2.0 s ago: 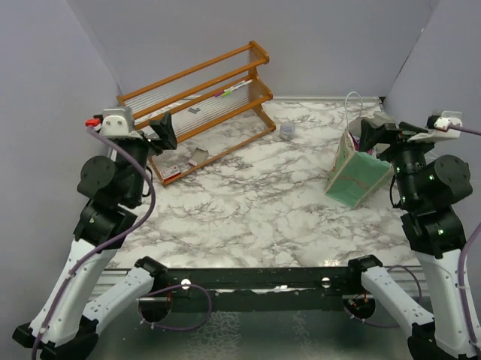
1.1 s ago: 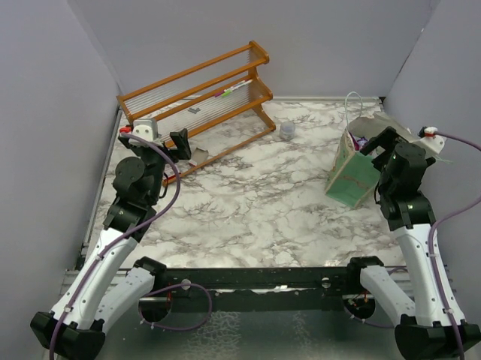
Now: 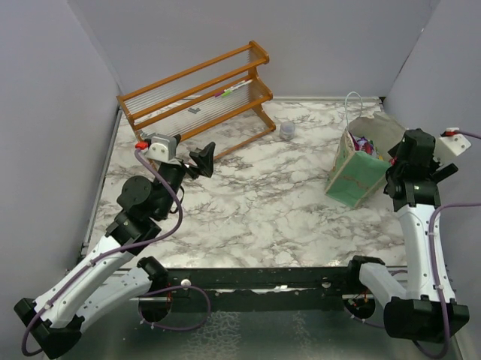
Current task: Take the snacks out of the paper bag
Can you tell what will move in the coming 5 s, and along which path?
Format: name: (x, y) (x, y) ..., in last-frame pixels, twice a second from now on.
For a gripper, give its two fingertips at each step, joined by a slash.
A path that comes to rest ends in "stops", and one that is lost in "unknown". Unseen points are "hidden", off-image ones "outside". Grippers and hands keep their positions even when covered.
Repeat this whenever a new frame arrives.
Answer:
green paper bag: (366, 160) (366, 160) (361, 156) (337, 152) (315, 166) (303, 179) (304, 183) (303, 182) (301, 182) stops
purple snack packet: (365, 148) (365, 148) (354, 143) (319, 138) (291, 159) (285, 178) (286, 184) stops
green snack packet: hidden hidden hidden (335, 137) (308, 150) (296, 163) (296, 168) (296, 168) (295, 168) stops
red snack packet: (395, 159) (395, 159) (395, 156) hidden hidden hidden (308, 164) (308, 164) (307, 164) hidden hidden
robot's left gripper: (181, 134)/(213, 142) (183, 137)/(215, 145) (188, 139)/(219, 147) (187, 139)/(217, 145) (190, 140)/(220, 145) (223, 158)/(246, 164) (231, 181)/(252, 181) (243, 200)/(250, 199) (251, 187)/(251, 187) stops
robot's right gripper: (410, 149)/(430, 172) (422, 151)/(431, 164) (416, 141)/(417, 142) (362, 117)/(363, 117) (320, 132)/(320, 132) (310, 148)/(310, 148) (310, 151)/(311, 150) (310, 150)/(311, 150) (307, 150)/(307, 149) (295, 150)/(295, 148) (295, 137)/(295, 135)

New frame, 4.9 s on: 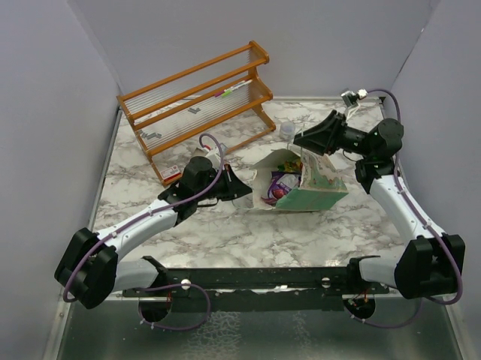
green paper bag: (298, 182) (298, 180) (300, 178) (300, 178) (300, 178) (300, 177) (299, 177) (316, 165) (327, 160) (318, 176) (316, 179)
purple snack packet: (284, 186) (286, 185) (288, 183) (288, 183) (288, 183) (288, 182) (287, 183) (302, 174) (316, 171) (306, 184) (304, 187)
green snack packet: (292, 168) (293, 166) (295, 165) (295, 164) (295, 164) (295, 164) (295, 164) (309, 154) (321, 148) (315, 159) (314, 161)
red snack packet: hidden (307, 164) (311, 164) (312, 164) (312, 164) (313, 164) (313, 162) (329, 151) (339, 147) (325, 174) (322, 179)
robot's left gripper: (251, 189)/(251, 189) (252, 188)/(252, 188) (252, 183)/(252, 183) (252, 184)/(252, 184) (252, 184)/(252, 184) (252, 184)/(252, 184) (254, 183)/(254, 183) (284, 177)/(285, 177) (294, 180)/(294, 180) (261, 187)/(276, 192) (285, 189)/(299, 199)
robot's right gripper: (294, 140)/(294, 137) (296, 135)/(296, 131) (296, 147)/(299, 142) (303, 141)/(319, 132) (304, 148)/(309, 144) (295, 146)/(297, 142) (304, 127)/(305, 127) (329, 103)/(330, 103) (331, 111)/(332, 110) (321, 128)/(322, 128) (320, 129)/(321, 129)

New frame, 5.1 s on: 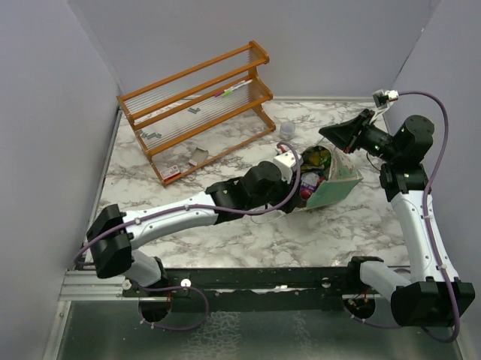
purple snack packet: (304, 187) hidden hidden hidden (299, 183) (251, 180) (211, 185) (202, 202) hidden (202, 202) (202, 202)
red snack packet: (322, 179) hidden hidden hidden (316, 187) stops
robot's left gripper: (289, 190)/(301, 198) (302, 185)/(315, 193) (301, 187)/(317, 197) (299, 196)/(300, 197) (297, 184)/(297, 184) (250, 166)/(251, 166) (202, 193)/(202, 193) (202, 191)/(220, 194) (274, 191)/(285, 213) (304, 182)/(304, 200) (313, 180)/(311, 190)

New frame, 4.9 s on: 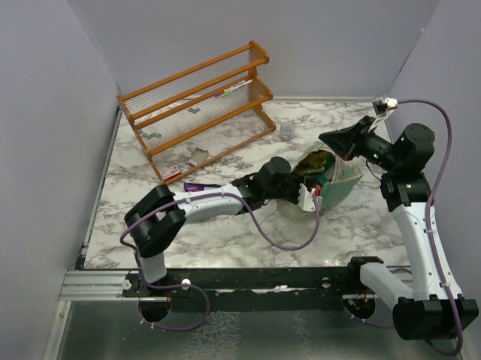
green snack packet: (315, 164) (315, 164) (315, 165) (308, 170) (291, 176) (241, 167) (200, 170) (202, 176) stops
robot's left gripper: (312, 182)/(311, 190) (316, 165)/(315, 179) (312, 173)/(311, 175) (307, 177)/(307, 177) (297, 181)/(298, 181) (233, 168)/(234, 168) (197, 180)/(198, 180) (206, 191)/(211, 193) (224, 164)/(249, 174) (283, 187)/(292, 213) (313, 185)/(310, 207)
robot's right gripper: (320, 135)/(320, 135) (320, 135)/(320, 134) (319, 135)/(320, 135) (323, 133)/(323, 132) (328, 131)/(329, 131) stops

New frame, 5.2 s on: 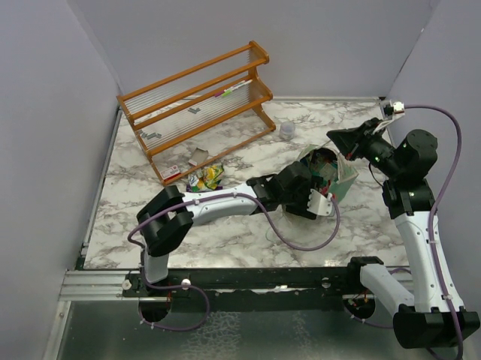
yellow-green snack packet: hidden hidden hidden hidden (257, 169) (208, 172) (177, 200) hidden (174, 204) stops
red snack packet: (324, 190) (326, 189) (328, 186) (321, 194) (311, 201) (310, 198) (310, 198) (310, 198) (310, 198) hidden hidden
robot's left gripper: (311, 184)/(307, 205) (308, 190)/(306, 200) (305, 192)/(305, 192) (301, 188)/(301, 188) (240, 170)/(240, 170) (194, 184)/(194, 184) (185, 195)/(204, 192) (222, 163)/(244, 168) (297, 177)/(306, 180) (312, 194)/(322, 192) (297, 205)/(308, 202)

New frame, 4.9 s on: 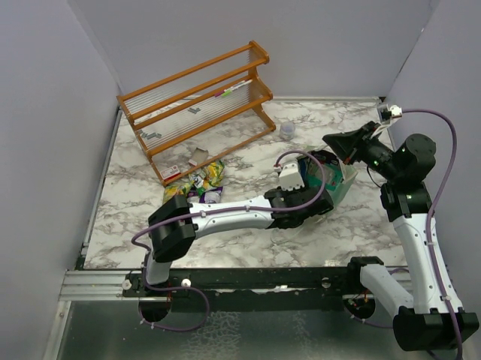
green paper bag: (319, 183) (320, 182) (320, 182) (319, 182) (318, 182) (316, 178) (316, 178) (316, 178) (313, 184) (309, 185) (308, 191)
red snack packet: hidden hidden hidden hidden (286, 190) (224, 176) (195, 194) (193, 198) stops
robot's left gripper: (298, 205)/(309, 202) (293, 200)/(303, 197) (295, 198)/(299, 196) (287, 189)/(287, 189) (275, 186)/(275, 186) (212, 176)/(212, 176) (183, 194)/(183, 194) (177, 180)/(194, 172) (246, 169)/(258, 178) (283, 211)/(291, 229) (301, 207)/(311, 220)
robot's right gripper: (324, 136)/(325, 136) (323, 137)/(324, 136) (323, 137)/(324, 137) (323, 137)/(324, 137) (323, 138)/(324, 138) (322, 137)/(323, 137) (322, 137)/(323, 137) (322, 137)/(323, 137) (309, 159)/(309, 158) (301, 193)/(301, 193) (304, 185)/(304, 185)

